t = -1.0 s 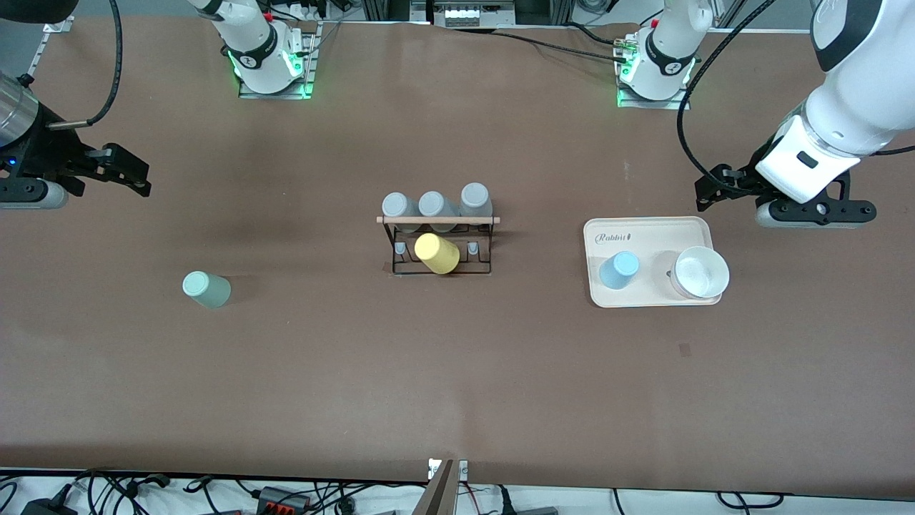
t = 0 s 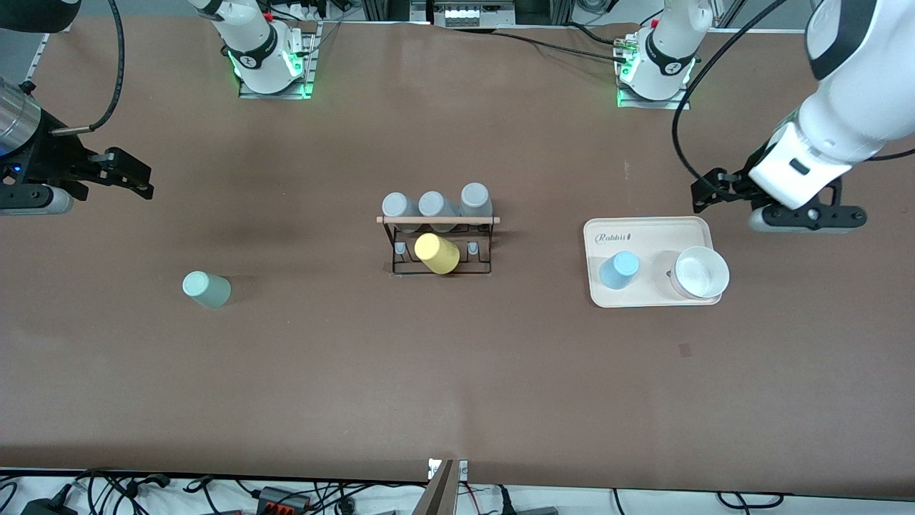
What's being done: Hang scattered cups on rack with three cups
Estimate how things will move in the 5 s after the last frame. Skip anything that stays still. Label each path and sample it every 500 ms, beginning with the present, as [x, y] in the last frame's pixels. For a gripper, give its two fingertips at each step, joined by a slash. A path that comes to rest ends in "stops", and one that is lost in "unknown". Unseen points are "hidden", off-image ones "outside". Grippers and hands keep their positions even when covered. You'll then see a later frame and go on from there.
pale green cup: [207, 289] [207, 289] [207, 289] [207, 289] [207, 289] [207, 290] [205, 292] [187, 295] [183, 290] [179, 282] [187, 275]
light blue cup: [619, 269] [619, 269] [619, 269] [619, 269] hidden [600, 275] [539, 248] [485, 240] hidden hidden hidden
robot's left gripper: [695, 209]/[750, 209] [655, 264]/[700, 264] [611, 272]/[652, 277] [608, 270]/[647, 273] [596, 262]/[630, 261] [599, 269]/[626, 269] [528, 234]/[559, 229] [463, 218]/[492, 211] [465, 233]/[494, 225] [457, 243]/[486, 236] [452, 243]/[482, 237]
robot's right gripper: [87, 195]/[147, 194] [88, 196]/[148, 194] [113, 228]/[166, 228] [154, 272]/[198, 273] [168, 284]/[207, 282] [180, 284]/[218, 282] [186, 285]/[212, 284] [168, 291]/[197, 288] [154, 285]/[186, 282] [149, 276]/[183, 273] [160, 267]/[194, 267]

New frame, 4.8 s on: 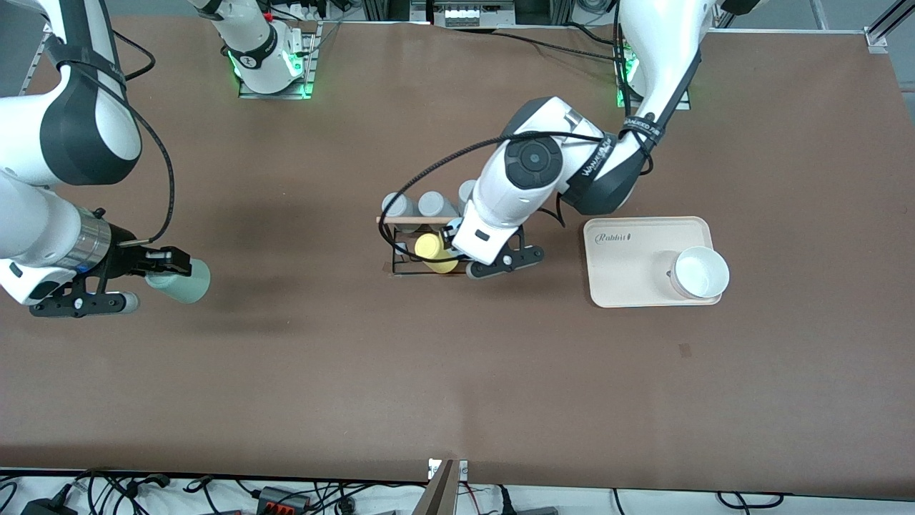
pale green cup: [180, 279] [196, 271] [223, 266] [256, 260] [306, 255] [354, 256] [372, 256] [389, 256] [400, 256] stops
robot's left gripper: [453, 245]/[482, 238] [456, 246]/[486, 240] [468, 254]/[497, 249] [459, 246]/[493, 240] [548, 277]/[593, 261] [663, 267]/[716, 253] [676, 232]/[729, 222] [682, 220]/[736, 219] [719, 215]/[776, 214] [724, 217]/[780, 216] [736, 219]/[792, 217]
robot's right gripper: [152, 272]/[186, 271] [170, 264]/[204, 264] [190, 258]/[225, 260] [236, 247]/[270, 252] [279, 242]/[311, 247] [349, 242]/[380, 249] [376, 239]/[406, 246] [382, 240]/[411, 247] [385, 245]/[412, 251] [375, 246]/[415, 255] [307, 256]/[354, 264]

